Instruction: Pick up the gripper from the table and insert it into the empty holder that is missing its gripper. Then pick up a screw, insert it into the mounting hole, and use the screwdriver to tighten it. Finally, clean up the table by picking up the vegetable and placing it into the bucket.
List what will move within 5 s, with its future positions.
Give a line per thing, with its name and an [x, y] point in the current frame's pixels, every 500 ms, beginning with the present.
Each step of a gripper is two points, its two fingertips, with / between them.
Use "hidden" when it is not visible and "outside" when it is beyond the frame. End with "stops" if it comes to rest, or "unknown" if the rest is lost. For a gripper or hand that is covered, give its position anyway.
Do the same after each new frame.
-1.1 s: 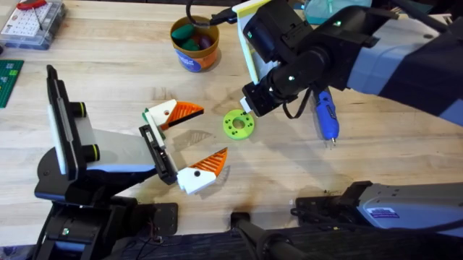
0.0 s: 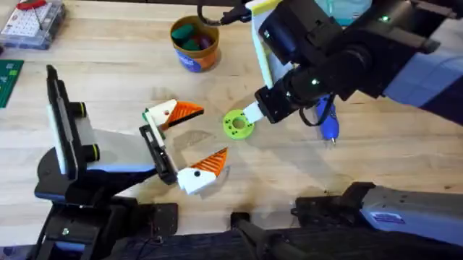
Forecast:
robot's right gripper: [254, 112]/[268, 105] [247, 127]/[276, 110] [237, 121]/[265, 105] [239, 120]/[267, 105] [238, 121]/[266, 106] [244, 118]/[273, 103] [242, 119]/[270, 103] [239, 119]/[267, 104] [241, 114]/[257, 105] [240, 114]/[254, 107] [240, 113]/[251, 107]

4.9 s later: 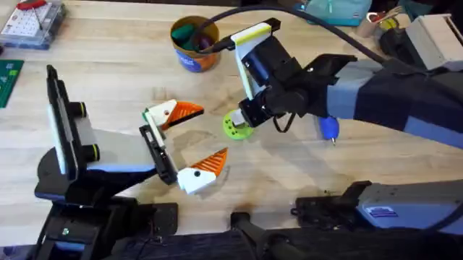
robot's right gripper: [240, 114]/[252, 107] [241, 114]/[249, 110] [242, 115]/[249, 110] [242, 115]/[250, 111] [243, 114]/[249, 110] [244, 113]/[248, 110] [245, 112]/[247, 111] [246, 111]/[246, 111] [246, 111]/[246, 111] [248, 106]/[248, 106] [258, 93]/[258, 93]

